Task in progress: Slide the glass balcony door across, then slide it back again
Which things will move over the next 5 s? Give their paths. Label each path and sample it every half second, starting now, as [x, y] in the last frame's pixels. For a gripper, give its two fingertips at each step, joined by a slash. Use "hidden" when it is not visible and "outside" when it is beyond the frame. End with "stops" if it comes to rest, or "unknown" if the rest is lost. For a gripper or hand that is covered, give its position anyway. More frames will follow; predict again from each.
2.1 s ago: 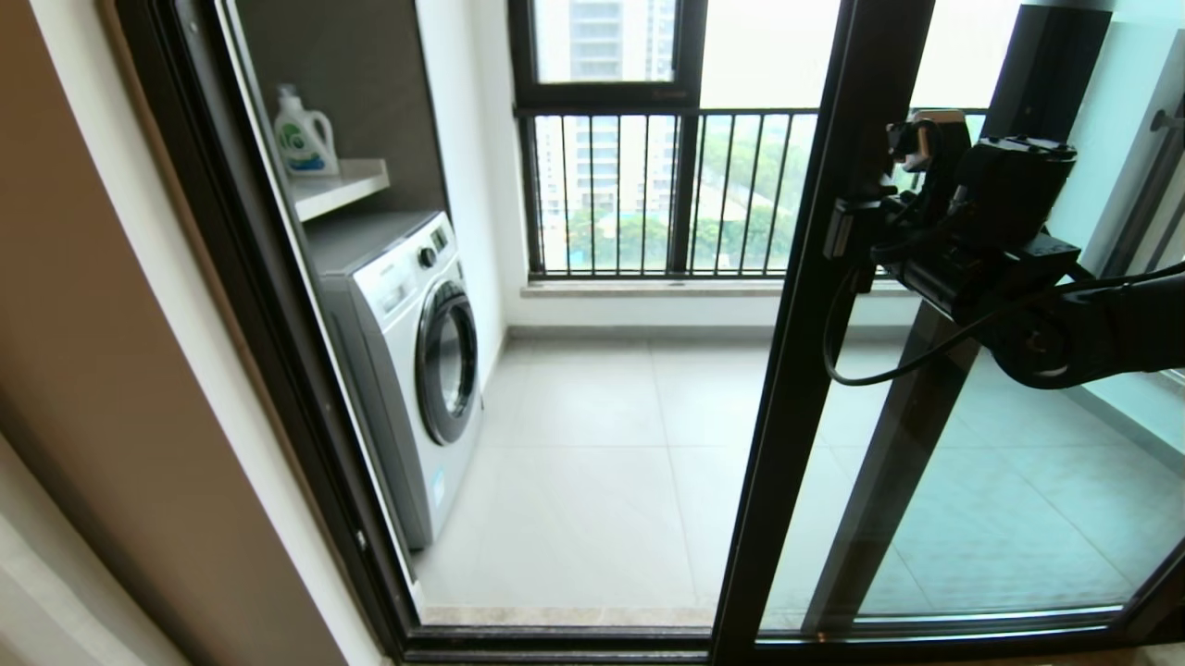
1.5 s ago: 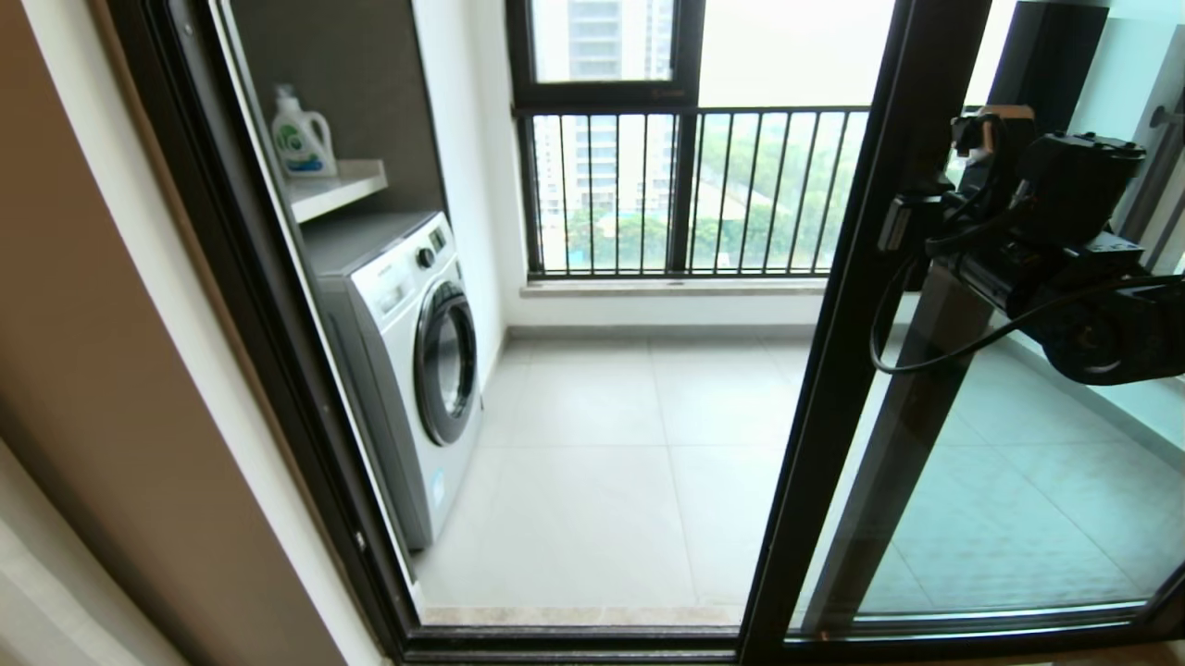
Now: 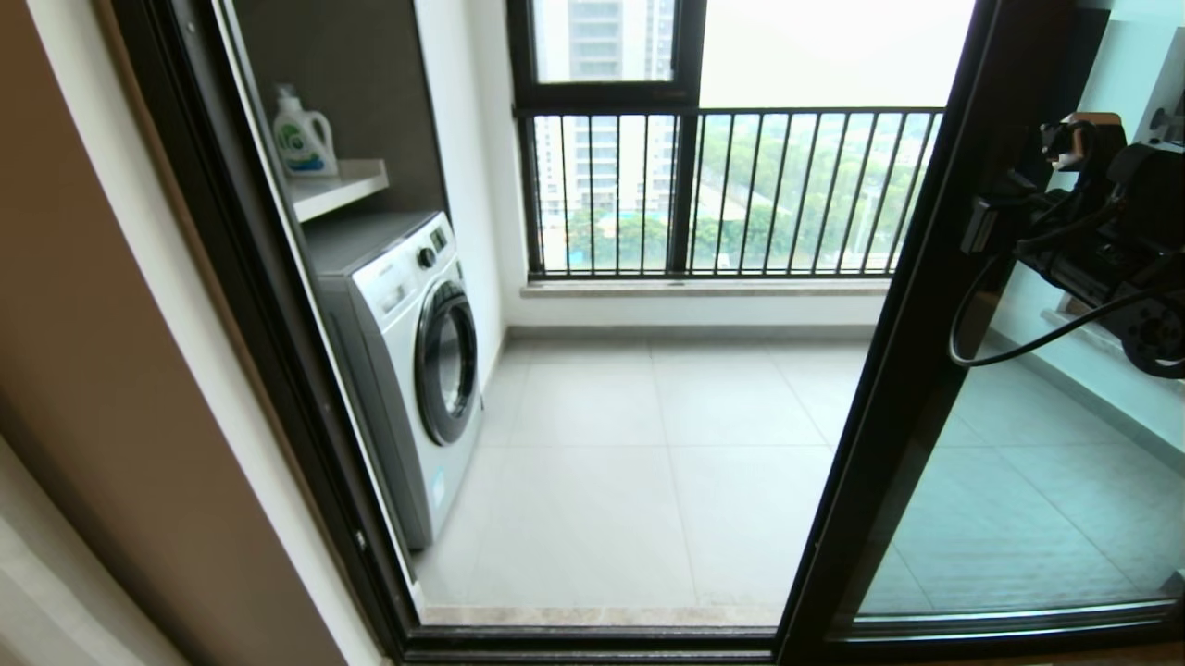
black-framed sliding glass door: [1037, 359] [1050, 365] [1059, 368] [1061, 370] [1062, 370] [1069, 374] stops
robot's right gripper: [983, 187]/[987, 187] [1004, 192]/[1007, 192] [1012, 189]/[1015, 189] [1018, 188]/[1021, 188] [1042, 185]/[1045, 185] [1074, 188]/[1078, 188] [1083, 188]/[1086, 188] [1057, 177]/[1061, 177] [1030, 154]/[1033, 153] [1166, 110]/[1171, 110] outside

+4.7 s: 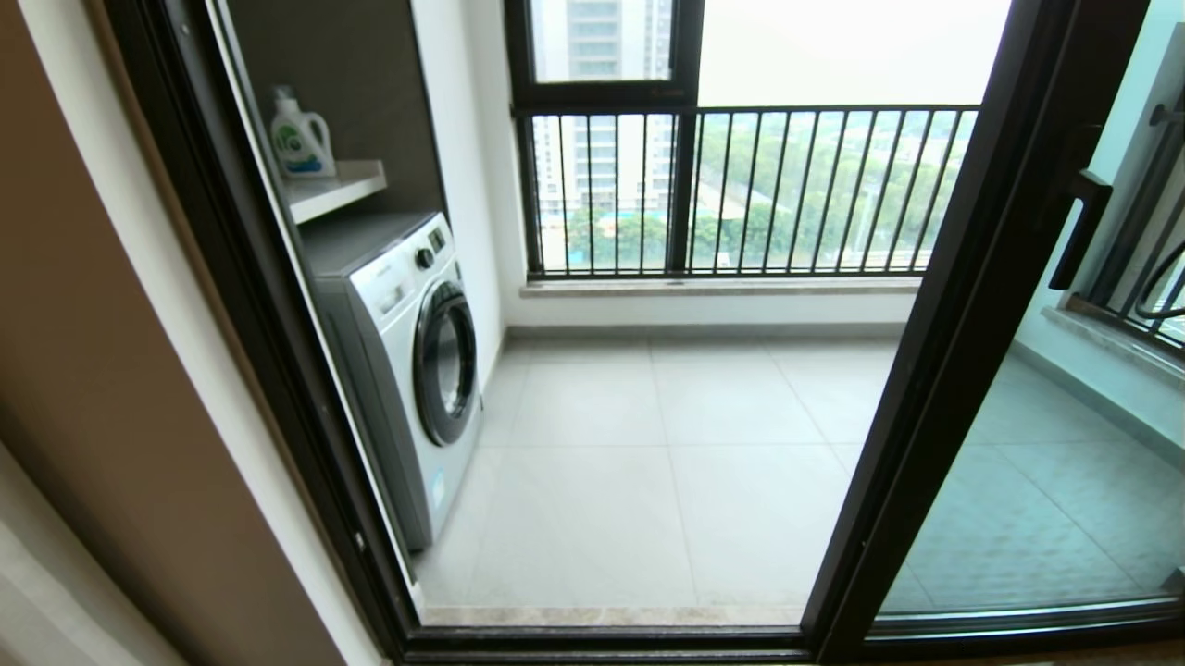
black-framed sliding glass door: [1072, 376] [1072, 376] [1072, 376] [1072, 376] [1072, 376] [1069, 374] [1063, 371] [1054, 366] [1042, 360] [1025, 354] [1009, 348]
robot's right gripper: outside outside [1149, 182]/[1152, 182] [1092, 181]/[1095, 181] [1057, 180]/[1060, 180] [1044, 179]/[1047, 179] [1023, 178]/[1026, 178] [1004, 173]/[1007, 173] [974, 173]/[978, 172] [944, 170]/[947, 170] [900, 169]/[903, 169]

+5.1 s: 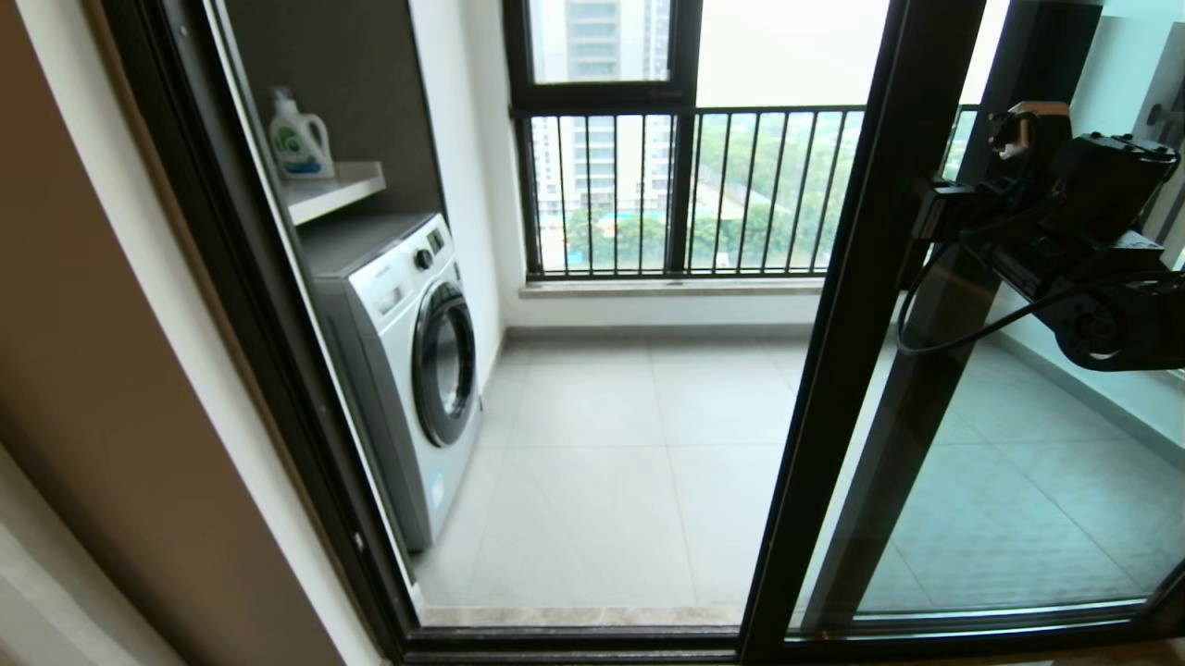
black-framed sliding glass door: [1007, 348] [991, 344] [974, 340] [953, 336] [934, 332] [915, 328] [892, 325] [868, 321] [851, 320] stops
robot's right gripper: [895, 169]/[898, 169] [854, 169]/[857, 169] [809, 178]/[812, 178] [766, 184]/[769, 184] [724, 188]/[727, 188] [676, 198]/[679, 198] [629, 203]/[632, 202] [585, 203]/[588, 203] [544, 216]/[547, 216] [539, 223]/[542, 223] [588, 184]/[592, 183]

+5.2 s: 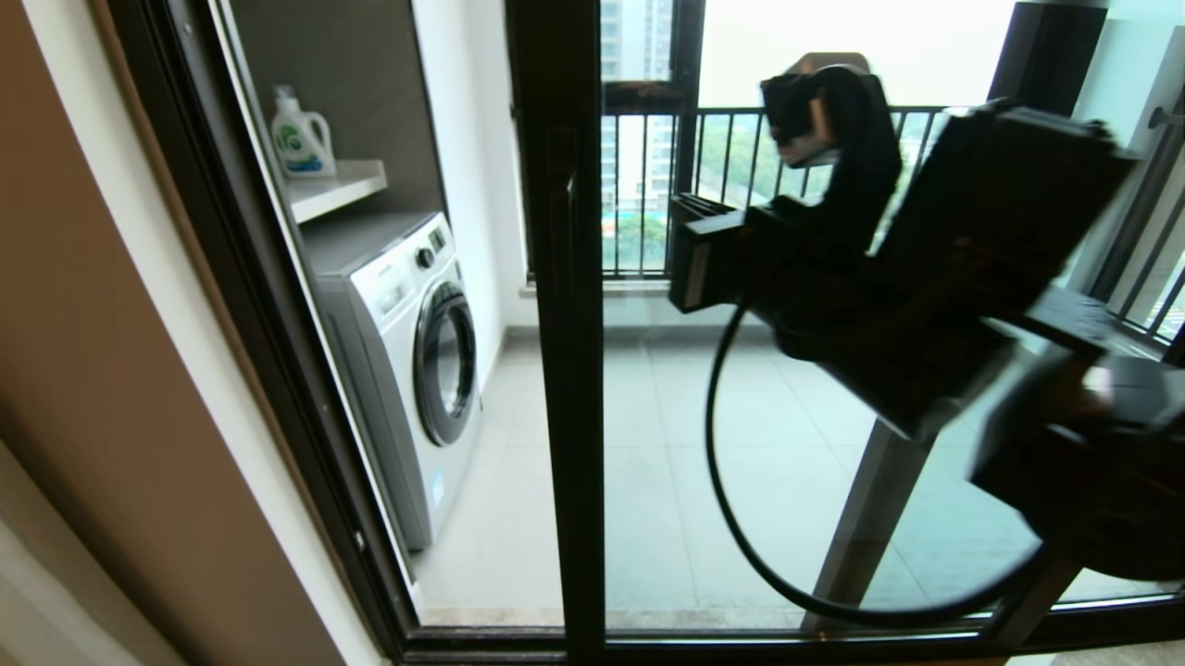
robot's right gripper: [654, 179]/[658, 179] [1123, 252]/[1128, 252] outside outside outside outside outside outside outside stops

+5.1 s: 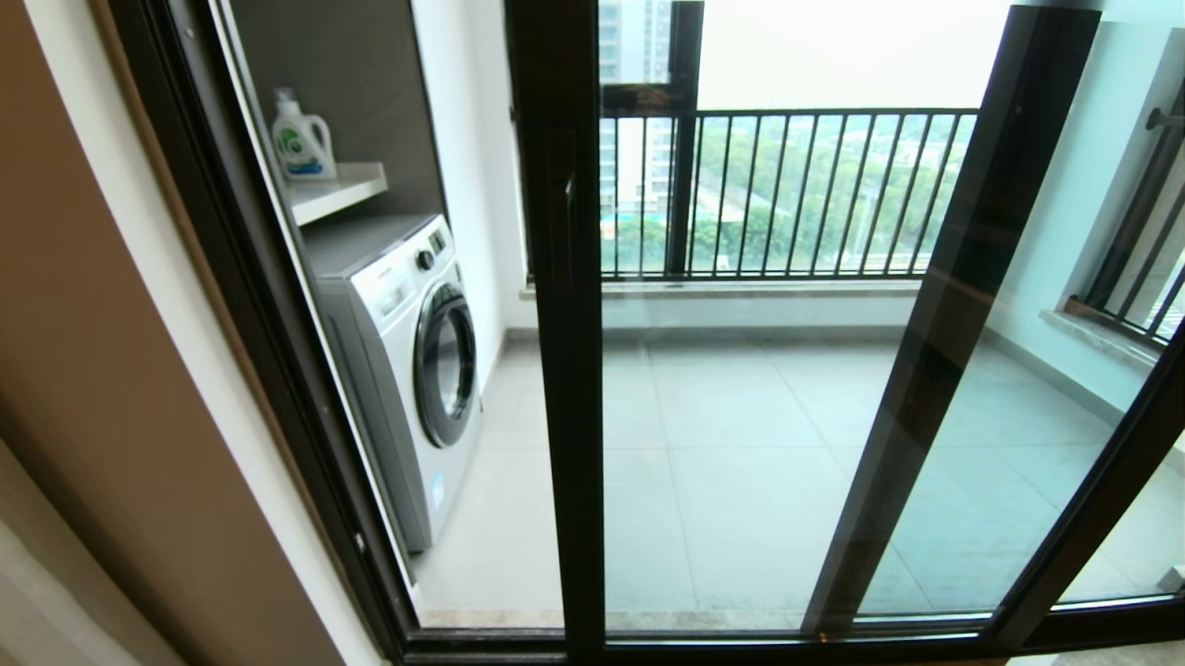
robot's left gripper: outside outside [136, 258]/[140, 258] [333, 184]/[336, 184] [489, 210]/[492, 210] [590, 212]/[593, 212] [636, 189]/[639, 189] [631, 197]/[634, 197] [582, 183]/[585, 183] [556, 184]/[559, 185] [522, 189]/[525, 189]

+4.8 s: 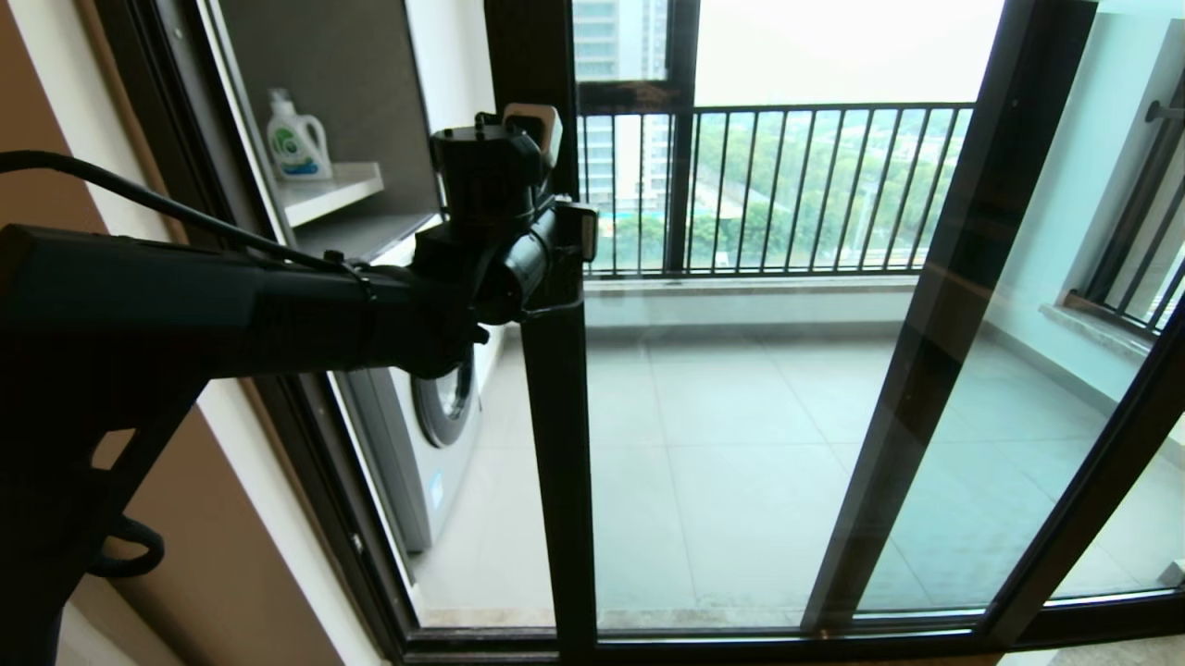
black-framed sliding glass door: [835, 318] [807, 315] [778, 312] [752, 310] [725, 308] [694, 307] [664, 307] [649, 307] [634, 307] stops
robot's left gripper: [538, 188]/[541, 188] [492, 190]/[495, 190] [453, 191]/[456, 191] [401, 189]/[404, 189] [350, 194]/[353, 194] [311, 204]/[314, 204] [277, 210]/[280, 210] [228, 210]/[232, 210] [184, 216]/[187, 216] [182, 214]/[185, 213] [228, 181]/[231, 181]

